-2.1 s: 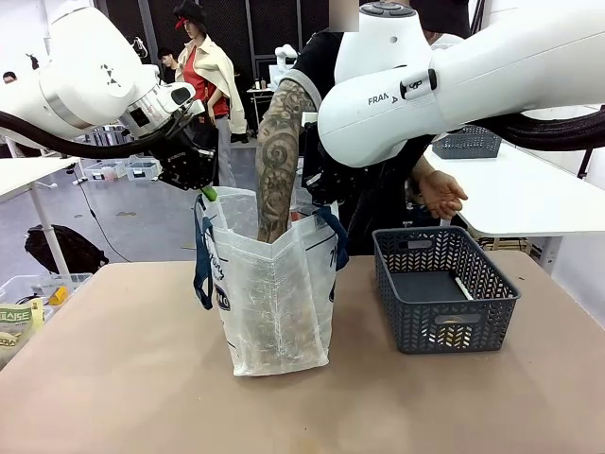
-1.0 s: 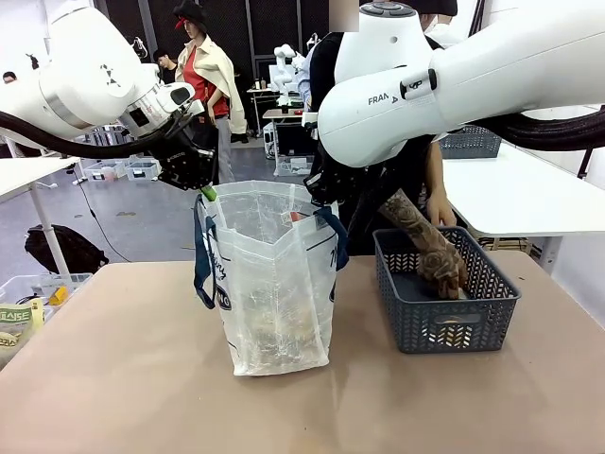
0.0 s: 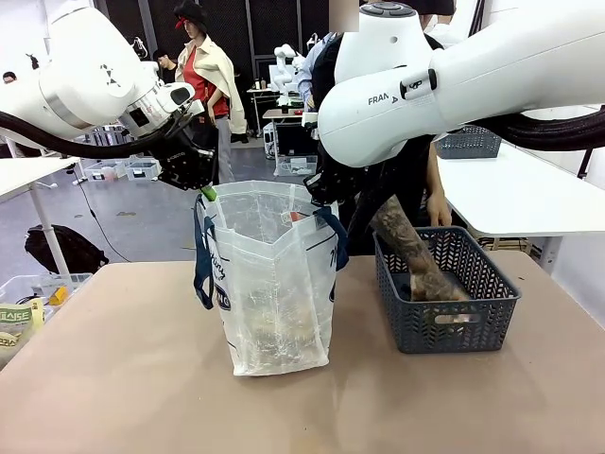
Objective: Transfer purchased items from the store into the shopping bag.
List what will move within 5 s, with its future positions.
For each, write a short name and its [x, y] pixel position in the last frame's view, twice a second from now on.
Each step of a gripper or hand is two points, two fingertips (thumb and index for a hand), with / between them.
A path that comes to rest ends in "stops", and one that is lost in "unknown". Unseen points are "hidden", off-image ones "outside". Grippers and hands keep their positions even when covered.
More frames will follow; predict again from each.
dark gray plastic basket: [444, 290] [444, 290] [444, 290] [444, 290] [444, 290] [444, 290] [444, 290] [444, 290] [446, 290] [456, 252] [468, 205]
small yellow package: [448, 313] [327, 193] [280, 250] [286, 322] [288, 323] [289, 320] [297, 314] stops
hand (tattooed) on the left: [469, 307]/[452, 323] [342, 184]/[324, 207] [286, 203]/[270, 224] [289, 192]/[275, 213] [307, 170]/[299, 186] [286, 205]/[275, 220] [289, 219]/[277, 235] [332, 237]/[318, 253] [376, 247]/[369, 275] [405, 222]/[405, 249] [431, 189]/[436, 212]
hand on the right: [434, 226]/[444, 237] [430, 228]/[432, 243] [431, 228]/[430, 245] [435, 228]/[437, 244] [429, 228]/[429, 246] [387, 228]/[398, 240] [394, 221]/[400, 235] [444, 223]/[458, 237] [458, 239]/[475, 242] [452, 214]/[467, 213] [445, 179]/[457, 176]
robot's left gripper: [213, 200]/[213, 200] [213, 200]/[213, 200] [213, 200]/[213, 200] [217, 200]/[217, 201] [240, 195]/[239, 195] [246, 193]/[246, 193] [251, 187]/[248, 191] [260, 173]/[252, 185] [263, 177]/[254, 188] [268, 162]/[252, 176] [262, 165]/[231, 185]
robot's right gripper: [329, 213]/[329, 213] [329, 213]/[329, 213] [329, 213]/[329, 213] [329, 214]/[328, 214] [318, 217]/[317, 217] [312, 215]/[312, 215] [302, 205]/[302, 205] [297, 209]/[297, 210] [292, 210]/[292, 210] stops

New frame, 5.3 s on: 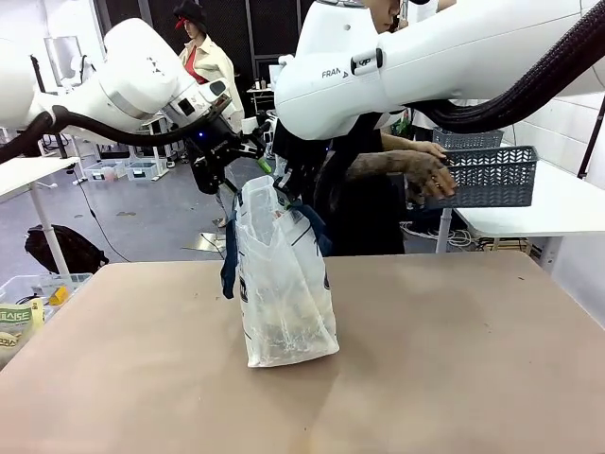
translucent white shopping bag with blue handles: [283, 273] [284, 274] [285, 275] [285, 276] [285, 277] [285, 278] [286, 279] [286, 280] [285, 278] [267, 267] [200, 255]
dark gray plastic basket: [475, 177] [506, 178] [532, 179] [533, 180] stops
small yellow package: [301, 312] [304, 311] [306, 310] [306, 310] [306, 310] [306, 310] [307, 310] [309, 309] [308, 306] [288, 303] [236, 302]
dark gray plastic basket: [467, 142] [467, 142] [467, 142] [467, 142] [467, 142] [468, 142] [478, 147] [498, 160] stops
hand (tattooed) on the left: [447, 169]/[456, 189] [489, 171]/[492, 190] [520, 173]/[518, 191] [508, 179]/[506, 195] [496, 185]/[495, 199] [474, 197]/[472, 209] [420, 229]/[418, 240] [412, 244]/[409, 255] [414, 249]/[407, 262] [404, 242]/[399, 255] [384, 238]/[378, 252]
second person's hand: outside outside outside outside outside outside [471, 133]/[475, 141] [493, 144]/[490, 154] [496, 141]/[498, 150] outside outside
robot's left gripper: [269, 174]/[238, 193] [277, 180]/[245, 199] [279, 186]/[246, 202] [276, 202]/[251, 211] [268, 206]/[259, 209] [264, 209]/[263, 209] [263, 209]/[263, 209] [262, 208]/[262, 208] [259, 205]/[258, 206] [253, 200]/[252, 200] [205, 167]/[204, 167]
robot's right gripper: [289, 210]/[289, 210] [285, 214]/[285, 214] [282, 215]/[281, 215] [281, 215]/[281, 216] [281, 216]/[281, 216] [284, 213]/[279, 217] [298, 193]/[278, 207] [381, 174]/[342, 188] [529, 195]/[482, 180] [583, 226]/[540, 197] [582, 223]/[538, 195]

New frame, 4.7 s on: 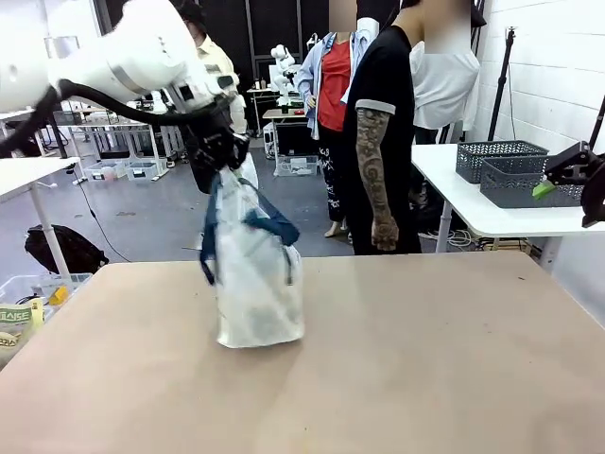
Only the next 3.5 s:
translucent white shopping bag with blue handles: [255, 260] [164, 251] [101, 262] [89, 262] [124, 258] stops
small yellow package: [276, 301] [209, 303] [159, 318] [158, 310] stops
hand (tattooed) on the left: [397, 237]/[392, 250] [375, 239]/[369, 253] [374, 239]/[367, 253] [406, 244]/[400, 255] [440, 246]/[432, 258] stops
robot's left gripper: [243, 188]/[242, 188] [171, 158]/[170, 158] [114, 180]/[113, 181] [95, 176]/[92, 179] [98, 142]/[81, 162] [171, 135]/[136, 159] [237, 182]/[198, 187] [240, 193]/[202, 196]

